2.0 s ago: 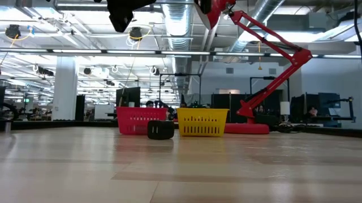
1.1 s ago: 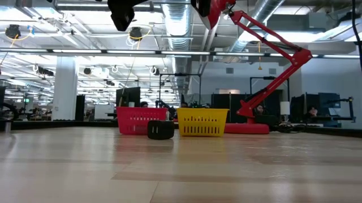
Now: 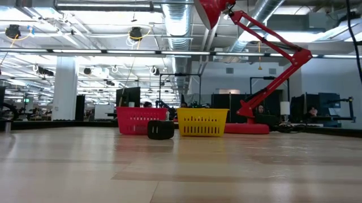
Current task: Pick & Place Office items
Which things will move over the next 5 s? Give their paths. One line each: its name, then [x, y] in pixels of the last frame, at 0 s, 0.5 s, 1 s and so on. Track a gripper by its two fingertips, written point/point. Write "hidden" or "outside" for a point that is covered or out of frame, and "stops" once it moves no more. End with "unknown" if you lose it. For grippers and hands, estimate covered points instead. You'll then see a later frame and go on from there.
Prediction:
robot's right gripper: outside outside outside outside outside outside outside outside outside outside outside/[127, 23]

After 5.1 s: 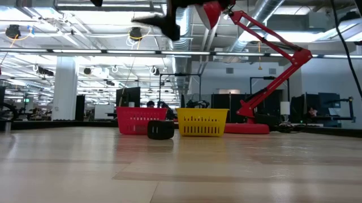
small black charger: hidden [135, 12] [137, 55] [136, 91] [129, 100] [131, 106] [131, 108] [131, 114] stops
robot's left gripper: outside [136, 16]/[135, 9] [136, 65]/[137, 62] [133, 94]/[133, 93] [130, 101]/[130, 101] [131, 108]/[129, 107] [133, 108]/[132, 108] [133, 113]/[132, 113] [134, 114]/[134, 114] [135, 108]/[134, 108] [134, 109]/[133, 108]
robot's right gripper: outside/[131, 25] [165, 1]/[174, 33] outside/[213, 24] [207, 19]/[213, 45] [196, 21]/[203, 48] [195, 17]/[202, 45] stops

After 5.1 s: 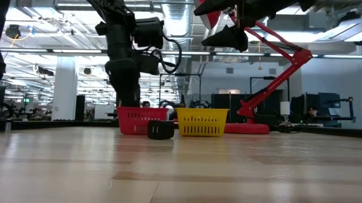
small black charger: [132, 116] [133, 118] [132, 123] stops
robot's left gripper: [132, 112]/[131, 111] [135, 114]/[135, 115] [133, 124]/[132, 126] [137, 121]/[136, 123] [135, 122]/[133, 123] [137, 104]/[135, 104] [147, 61]/[150, 50] [133, 43]/[132, 23] [127, 49]/[125, 29] stops
robot's right gripper: [194, 16]/[202, 44] [194, 15]/[201, 43] [194, 16]/[202, 44] [195, 16]/[202, 45] [195, 17]/[202, 45] [195, 16]/[202, 44] [174, 12]/[184, 48] [148, 81]/[163, 92] [146, 116]/[164, 118] [149, 122]/[162, 123] [158, 131]/[155, 123]

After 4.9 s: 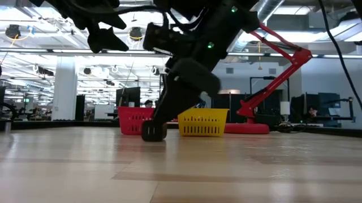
black plug adapter with yellow label: [154, 131] [157, 131] [157, 131] [157, 131] [157, 131] [128, 130] [130, 129] stops
robot's left gripper: [128, 49]/[126, 29] [128, 50]/[125, 30] [129, 48]/[127, 28] [131, 46]/[129, 25] [131, 46]/[128, 26] [130, 47]/[127, 28] [130, 47]/[126, 29] [130, 45]/[121, 28] [122, 63]/[107, 48] [137, 98]/[127, 96] [135, 115]/[129, 119]
robot's right gripper: [156, 129]/[157, 123] [157, 110]/[155, 103] [140, 57]/[157, 72] [127, 59]/[154, 82] [138, 96]/[168, 115] [122, 124]/[154, 136] [127, 135]/[149, 134] [131, 125]/[150, 126] [200, 57]/[205, 60] [231, 47]/[232, 50] [229, 46]/[230, 48]

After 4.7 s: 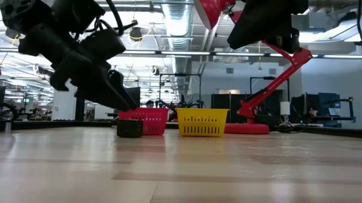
black plug adapter with yellow label: [130, 129] [130, 128] [131, 128] [132, 129] [141, 79] [142, 6] [140, 2] [142, 0] hidden hidden hidden
robot's left gripper: [137, 107]/[130, 108] [133, 121]/[128, 126] [132, 123]/[128, 127] [134, 127]/[131, 130] [140, 97]/[138, 93] [140, 7]/outside [138, 9]/outside [142, 4]/outside [140, 4]/outside stops
robot's right gripper: [230, 45]/[231, 48] [229, 46]/[230, 49] [228, 47]/[229, 49] [228, 46]/[229, 48] [226, 45]/[227, 47] outside outside outside outside outside outside

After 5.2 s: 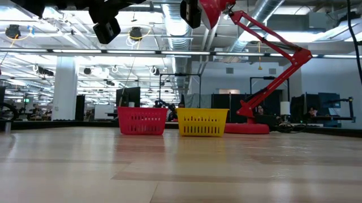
black plug adapter with yellow label: hidden hidden [147, 58] [151, 73] [155, 97] [155, 110] [158, 108] [160, 104] [159, 108] [157, 113] [155, 118]
small black charger: [134, 124] [134, 124] [134, 124] [134, 124] [134, 124] [134, 124] [136, 124] [139, 124] [139, 124] [141, 124] [143, 124]
red plastic basket: [143, 121] [143, 121] [143, 121] [143, 121] [143, 121] [143, 121] [145, 121] [148, 121] [148, 121] [150, 121] [152, 121]
robot's left gripper: [140, 1]/outside [143, 18]/[140, 1] [146, 61]/[149, 53] [149, 72]/[151, 67] [156, 95]/[159, 92] [157, 105]/[160, 102] [160, 106]/[163, 104] [162, 105]/[165, 102] [162, 106]/[164, 104] [164, 111]/[167, 109] [158, 116]/[161, 114]
robot's right gripper: outside outside [214, 16]/[214, 17] [212, 42]/[212, 43] [207, 50]/[208, 51] stops

